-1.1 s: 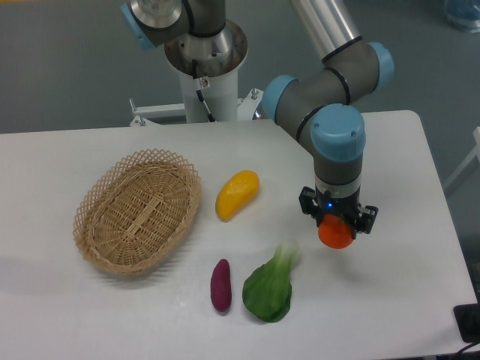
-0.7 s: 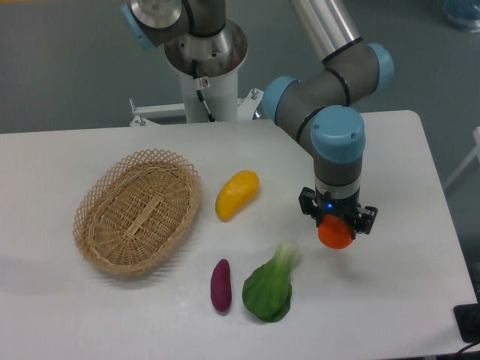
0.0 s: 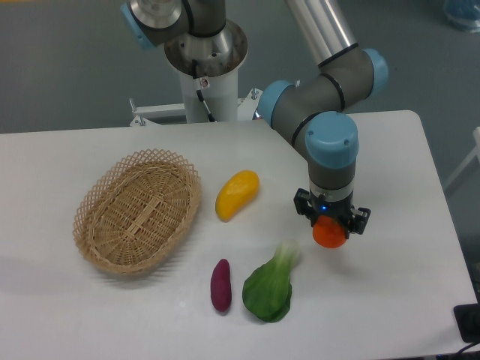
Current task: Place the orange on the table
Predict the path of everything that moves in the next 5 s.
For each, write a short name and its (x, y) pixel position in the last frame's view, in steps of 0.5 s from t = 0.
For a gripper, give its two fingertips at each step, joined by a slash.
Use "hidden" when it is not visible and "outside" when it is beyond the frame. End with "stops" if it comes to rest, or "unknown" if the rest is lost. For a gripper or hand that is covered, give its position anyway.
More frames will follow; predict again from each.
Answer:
orange: (329, 232) (319, 227) (299, 208) (293, 210) stops
gripper: (344, 235)/(321, 227) (332, 228)/(310, 221) (310, 212)/(291, 200) (314, 211)/(282, 192) (329, 218)/(294, 199) (351, 223)/(313, 206) (362, 230)/(323, 213) (367, 232)/(327, 214) (367, 233)/(327, 216) (364, 235)/(324, 217) (360, 237)/(321, 219)

